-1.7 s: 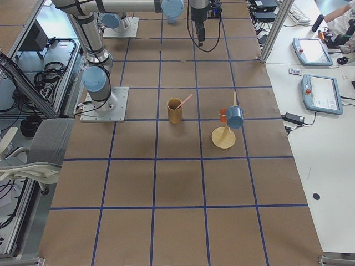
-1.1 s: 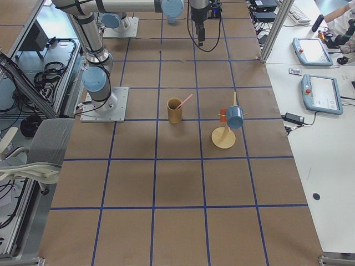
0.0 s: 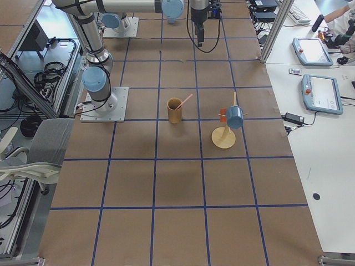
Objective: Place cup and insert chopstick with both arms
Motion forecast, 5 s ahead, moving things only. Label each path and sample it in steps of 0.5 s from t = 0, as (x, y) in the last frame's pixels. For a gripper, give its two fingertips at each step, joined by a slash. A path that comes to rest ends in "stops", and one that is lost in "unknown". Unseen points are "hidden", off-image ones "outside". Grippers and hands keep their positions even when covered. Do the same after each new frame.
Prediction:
robot's left gripper: outside outside outside outside outside outside outside outside/(172, 5) (169, 6)/(168, 13) (168, 11)/(167, 15) (170, 12)/(170, 12)
robot's right gripper: (198, 35)/(200, 46) (198, 36)/(200, 47) (198, 36)/(200, 47) (197, 38)/(199, 49) (196, 50)/(196, 62) (194, 67)/(190, 79) (190, 80)/(188, 92) (188, 90)/(188, 102) (188, 94)/(187, 102) stops

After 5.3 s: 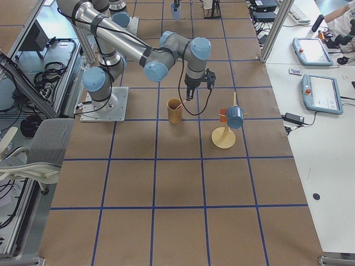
light blue cup: (176, 12) (184, 19) (192, 26) hidden hidden (195, 54) stops
pink chopstick: (182, 104) (182, 103) (181, 103) (181, 93) (183, 82) (184, 71) (185, 65) (193, 45) (196, 37) stops
robot's left gripper: (174, 10)/(174, 10) (183, 14)/(183, 14) (193, 24)/(193, 25) (195, 41)/(195, 41) (193, 49)/(193, 50) (194, 43)/(195, 48) (194, 23)/(194, 31) (181, 5)/(181, 13) outside outside outside
robot's right gripper: (188, 97)/(188, 100) (189, 97)/(189, 99) (189, 96)/(188, 97) (190, 85)/(190, 86) (193, 70)/(193, 71) (195, 59)/(195, 60) (196, 47)/(196, 48) (200, 32)/(200, 33) (201, 24)/(201, 25) (202, 22)/(202, 23) (204, 25)/(203, 26)

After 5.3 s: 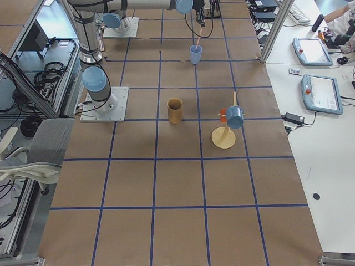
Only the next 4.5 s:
pink chopstick: (199, 38) (198, 41) (199, 44) (201, 47) stops
robot's right gripper: (203, 26)/(203, 27) (202, 29)/(202, 30) (201, 31)/(201, 32) (201, 31)/(201, 32) (204, 25)/(203, 31) (206, 23)/(205, 29) (198, 29)/(199, 36) (188, 27)/(190, 35) (191, 29)/(193, 38) (196, 28)/(199, 39)

